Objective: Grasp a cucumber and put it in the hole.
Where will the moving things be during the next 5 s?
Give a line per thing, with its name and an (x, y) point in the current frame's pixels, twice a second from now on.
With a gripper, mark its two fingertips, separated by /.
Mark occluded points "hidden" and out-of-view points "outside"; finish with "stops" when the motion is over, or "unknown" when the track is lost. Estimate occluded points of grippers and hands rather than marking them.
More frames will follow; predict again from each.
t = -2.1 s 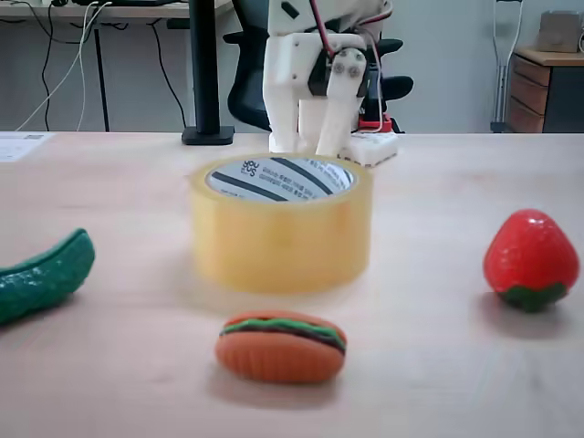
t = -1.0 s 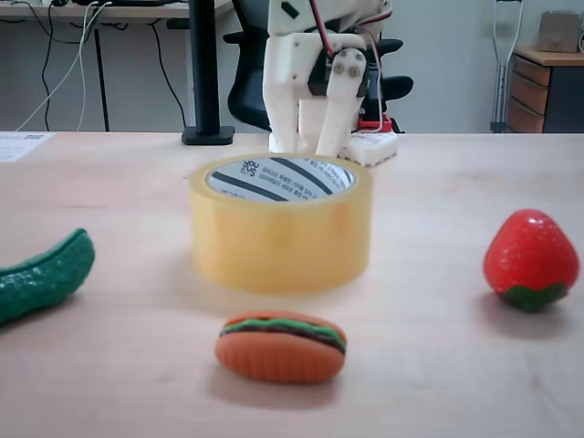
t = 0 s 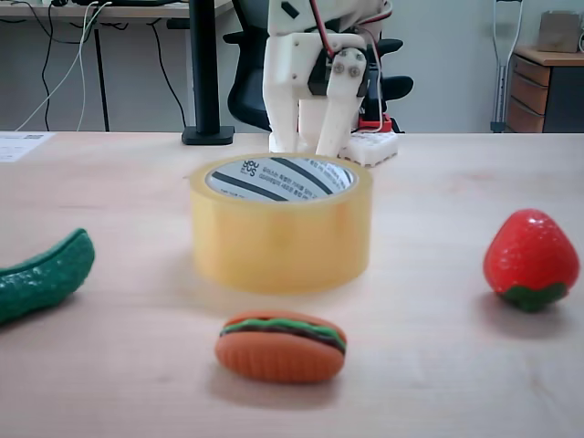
white robot gripper: (290, 185)/(311, 186) (290, 185)/(311, 186) (290, 185)/(311, 186) (277, 157)/(296, 157) (245, 88)/(259, 85) (137, 101)/(153, 100) (59, 171)/(97, 180) (31, 216)/(103, 240) (19, 236)/(99, 269) (7, 256)/(94, 299) (0, 272)/(76, 321)

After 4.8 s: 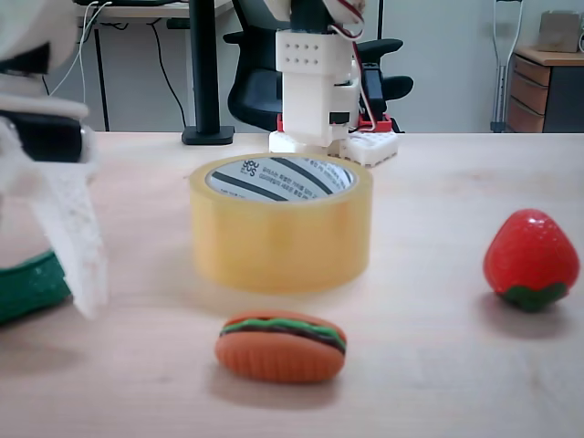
green toy cucumber: (33, 284) (33, 284) (33, 283) (33, 282) (40, 259) (41, 246) (23, 218) (24, 114) hidden hidden (290, 78)
white robot gripper: (0, 268)/(91, 317) (0, 278)/(52, 328) (0, 282)/(43, 325) (9, 281)/(50, 318) (17, 286)/(42, 305) (19, 282)/(37, 295) (7, 251)/(16, 265) (0, 147)/(8, 160) (109, 44)/(137, 50) (229, 30)/(268, 31) (269, 51)/(339, 51)

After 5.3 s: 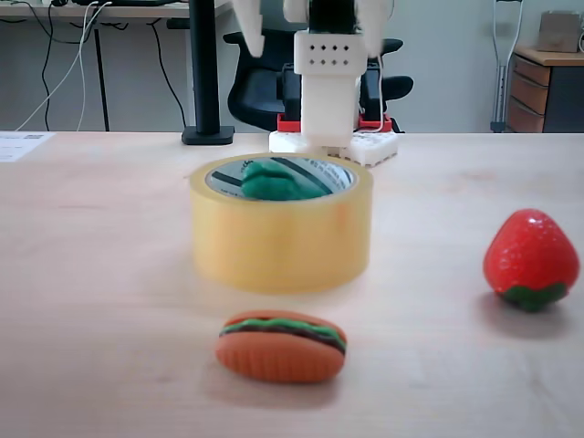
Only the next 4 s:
green toy cucumber: (284, 188) (287, 218) stops
white robot gripper: (256, 57)/(374, 57) (235, 55)/(358, 55) (253, 46)/(333, 46) (271, 38)/(308, 37) (279, 71)/(303, 71) (283, 115)/(304, 115) (288, 158)/(305, 160) (288, 168)/(306, 170) (288, 179)/(307, 180)

